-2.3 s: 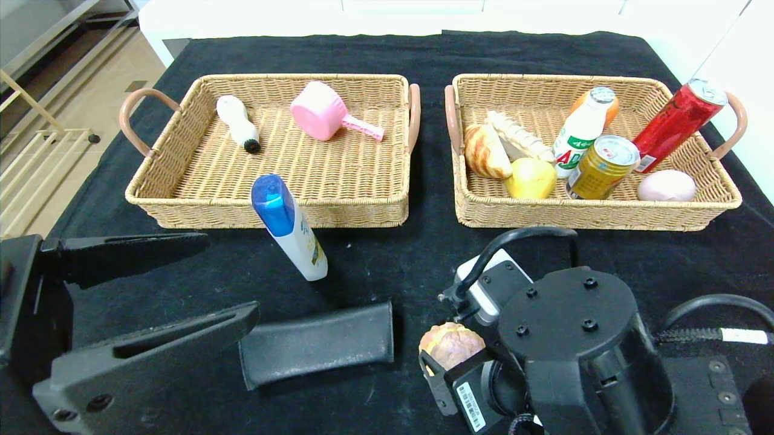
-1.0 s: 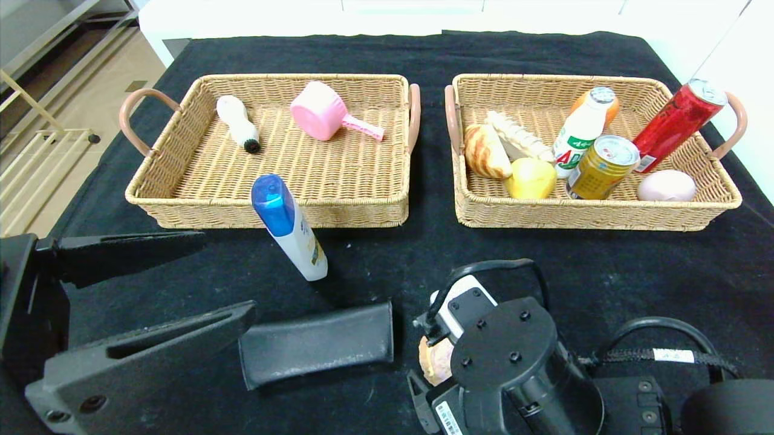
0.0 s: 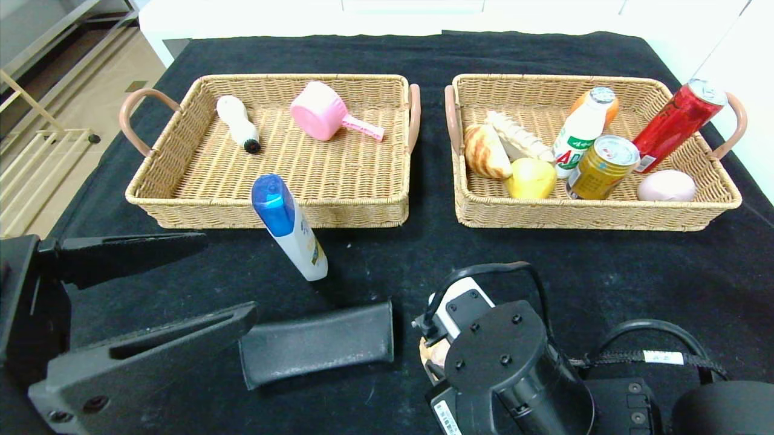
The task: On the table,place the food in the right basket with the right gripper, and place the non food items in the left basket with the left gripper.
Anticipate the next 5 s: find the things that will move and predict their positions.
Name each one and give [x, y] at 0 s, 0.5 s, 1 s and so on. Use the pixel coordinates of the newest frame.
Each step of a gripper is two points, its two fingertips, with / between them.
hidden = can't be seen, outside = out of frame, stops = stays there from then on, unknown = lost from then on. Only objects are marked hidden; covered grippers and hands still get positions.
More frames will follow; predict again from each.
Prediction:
round bread bun: [452, 353] [466, 319] [480, 285] [497, 247] [542, 159] [549, 126] [554, 105] [541, 119] [522, 136] stops
right gripper: [427, 364]/[469, 336] [441, 327]/[484, 303] [456, 290]/[500, 269] [473, 250]/[517, 231] [519, 159]/[557, 141] [527, 127]/[564, 113] [531, 106]/[567, 94] [520, 111]/[565, 98] [511, 114]/[570, 99] [506, 144]/[571, 123] [503, 226]/[566, 187]

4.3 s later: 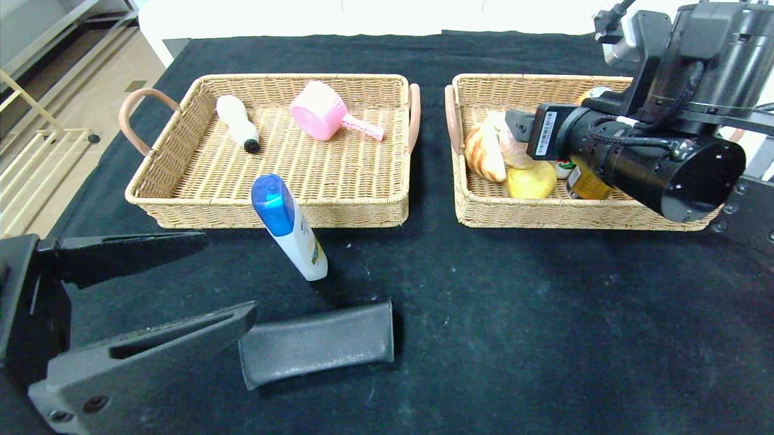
left gripper: [207, 238]/[255, 308] [203, 240]/[255, 308] [199, 241]/[255, 307] [157, 226]/[223, 288] [125, 227]/[201, 278] [201, 250]/[284, 285] [238, 253]/[323, 272] [261, 249]/[342, 256] [272, 244]/[342, 247] [280, 243]/[340, 241] [292, 243]/[322, 245]
right gripper: [507, 117]/[573, 101] [504, 199]/[568, 166] [501, 280]/[562, 230] [519, 362]/[565, 280] [527, 366]/[573, 284] [526, 362]/[574, 284] [531, 355]/[580, 279] [533, 352]/[582, 277] [532, 355]/[581, 281] [533, 357]/[582, 283] [532, 362]/[580, 286]

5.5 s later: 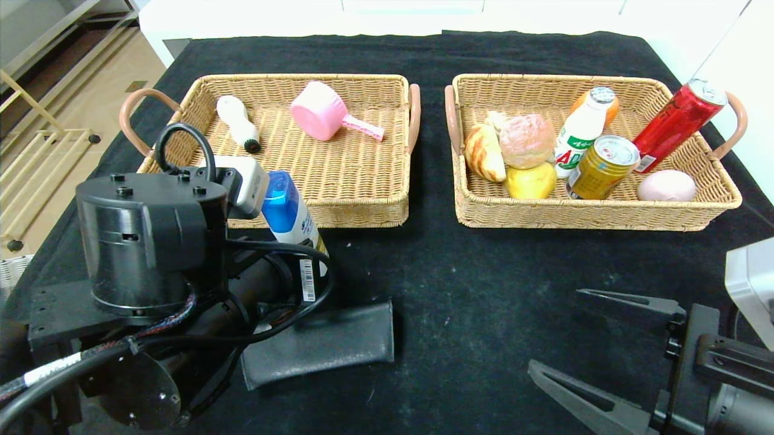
white shampoo bottle with blue cap: [294, 226] [290, 225] [242, 214] [205, 156] [208, 126] [232, 123] [262, 141] stops
left gripper: [296, 240]/[316, 247] [289, 239]/[310, 246] [239, 225]/[258, 232] [199, 162]/[217, 169] [201, 126]/[216, 130] [228, 118]/[245, 121] [248, 137]/[270, 141] [239, 173]/[281, 185] [226, 210]/[290, 232] [241, 254]/[305, 304] [267, 288]/[326, 343]
right gripper: [528, 366]/[576, 291] [527, 370]/[573, 294] [524, 375]/[570, 298] [524, 374]/[571, 297] [525, 370]/[572, 295] [525, 366]/[573, 294] [525, 366]/[573, 294] [527, 365]/[575, 292] [529, 363]/[576, 289] [531, 360]/[578, 288] [537, 353]/[585, 281]

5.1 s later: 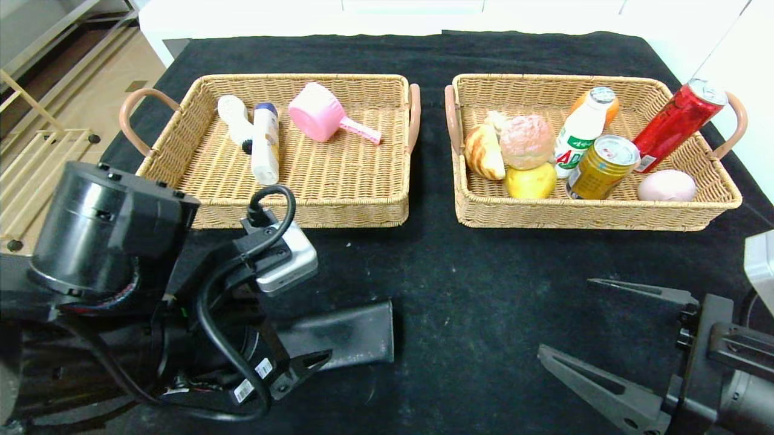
black leather pouch: [317, 344] [318, 345] [321, 346] [319, 346] [316, 342] [315, 339] [315, 335] [299, 305] [257, 210] [250, 147] [268, 116]
left gripper: [273, 297]/[331, 353] [303, 305]/[346, 359] [314, 311]/[351, 369] [316, 319]/[347, 368] [321, 329]/[336, 348] [319, 326]/[333, 342] [317, 322]/[330, 336] [298, 288]/[310, 300] [258, 192]/[270, 202] [250, 132]/[265, 140] [265, 102]/[283, 109]

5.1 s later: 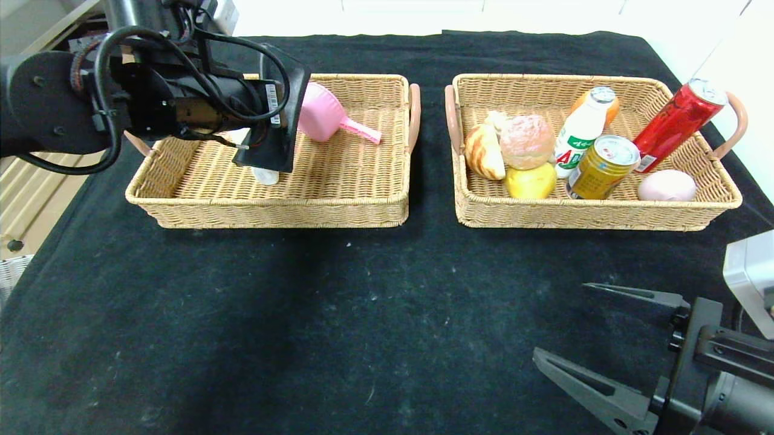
black leather pouch: [273, 108] [282, 125] [290, 140] stops
left gripper: [269, 94]/[288, 100] [274, 107]/[296, 113] [274, 121]/[299, 126] [238, 142]/[271, 148] [201, 163]/[244, 170] [115, 203]/[173, 204] outside outside outside outside outside
right gripper: [533, 354]/[582, 284] [533, 354]/[582, 284] [535, 354]/[583, 283] [544, 350]/[593, 280] [554, 347]/[603, 276] [608, 345]/[656, 279] outside outside outside outside outside

